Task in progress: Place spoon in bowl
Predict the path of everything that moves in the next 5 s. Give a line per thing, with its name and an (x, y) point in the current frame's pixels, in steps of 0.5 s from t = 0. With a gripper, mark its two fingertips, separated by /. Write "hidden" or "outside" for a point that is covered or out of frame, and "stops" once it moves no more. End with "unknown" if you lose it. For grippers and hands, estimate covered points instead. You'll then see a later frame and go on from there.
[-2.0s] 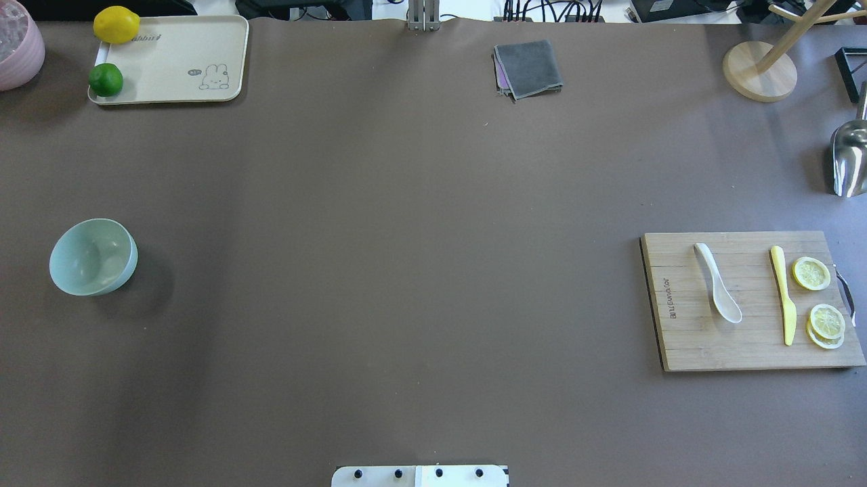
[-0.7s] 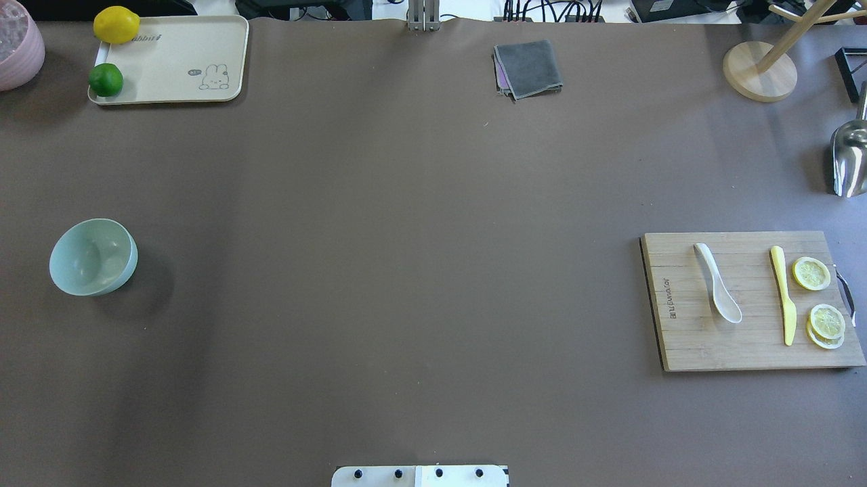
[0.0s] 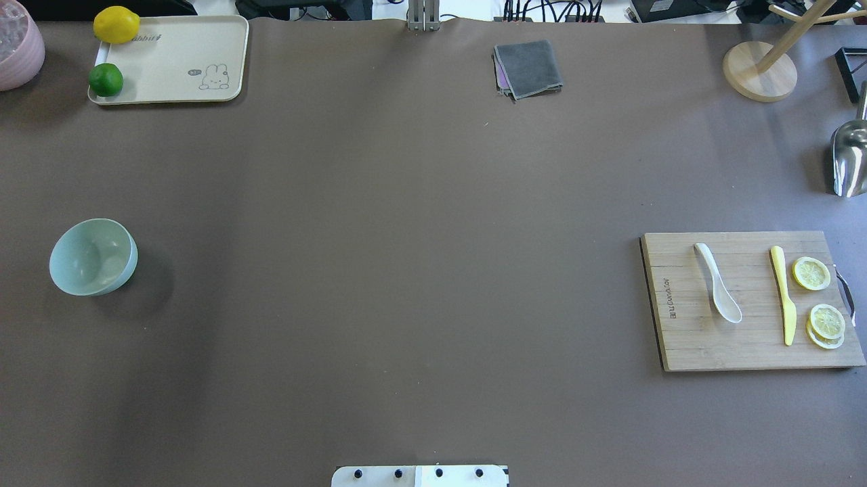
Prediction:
light green bowl: (93, 257) (93, 257) (93, 257) (93, 257) (93, 257) (93, 257) (93, 257) (93, 257) (93, 257) (108, 250) (174, 214)
robot's left gripper: outside outside outside outside outside outside (2, 242)/(46, 244) (25, 248)/(65, 250) (47, 256)/(79, 257) (78, 250)/(80, 250) (139, 219)/(141, 219)
robot's right gripper: outside outside outside outside outside outside outside outside outside (862, 229)/outside (814, 235)/(861, 230)

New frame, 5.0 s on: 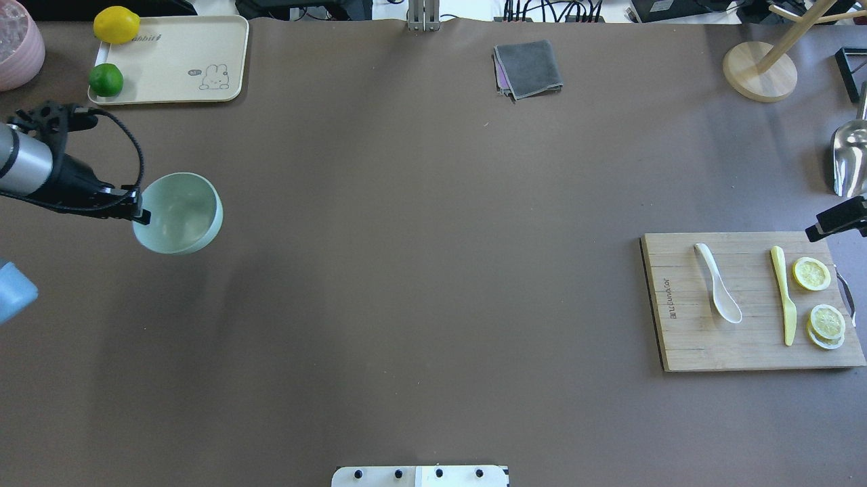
light green bowl: (177, 212) (291, 215) (402, 240) (426, 250) (435, 258) (436, 264) stops
white soup spoon: (719, 285) (719, 285) (719, 285) (719, 285) (719, 285) (718, 285) (714, 284) (668, 260) (555, 250) (463, 255) (443, 252)
robot's left gripper: (145, 218)/(148, 218) (267, 225)/(269, 224) (364, 249)/(367, 248) (391, 260)/(393, 259) (397, 266)/(399, 266) (399, 270)/(401, 269) (375, 266)/(416, 258) (276, 231)/(327, 228) (139, 184)/(191, 190) (63, 169)/(117, 178) (47, 174)/(103, 182)
robot's right gripper: (810, 236)/(857, 231) (747, 251)/(794, 244) (715, 268)/(762, 261) (694, 266)/(738, 259) (693, 270)/(725, 264) (700, 272)/(713, 269) (701, 271)/(709, 269) (652, 243)/(660, 242) (539, 233)/(548, 233) (454, 237)/(464, 236) (430, 233)/(439, 233)

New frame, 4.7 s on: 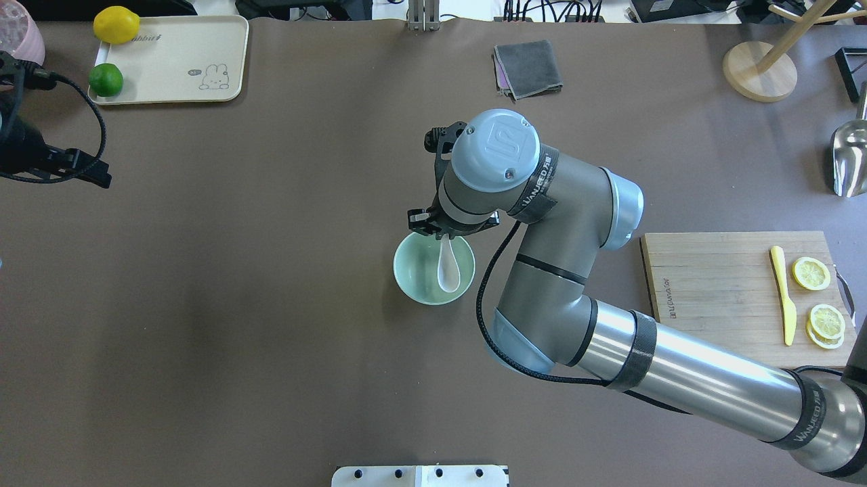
robot's left gripper: (52, 173)/(107, 181) (46, 173)/(102, 182) (47, 173)/(103, 181) (22, 162)/(79, 172) outside outside outside outside stops
robot's right gripper: (439, 234)/(448, 234) (427, 233)/(437, 232) (421, 234)/(441, 234) (457, 219)/(509, 219) (637, 205)/(687, 199) (820, 226)/outside outside outside stops

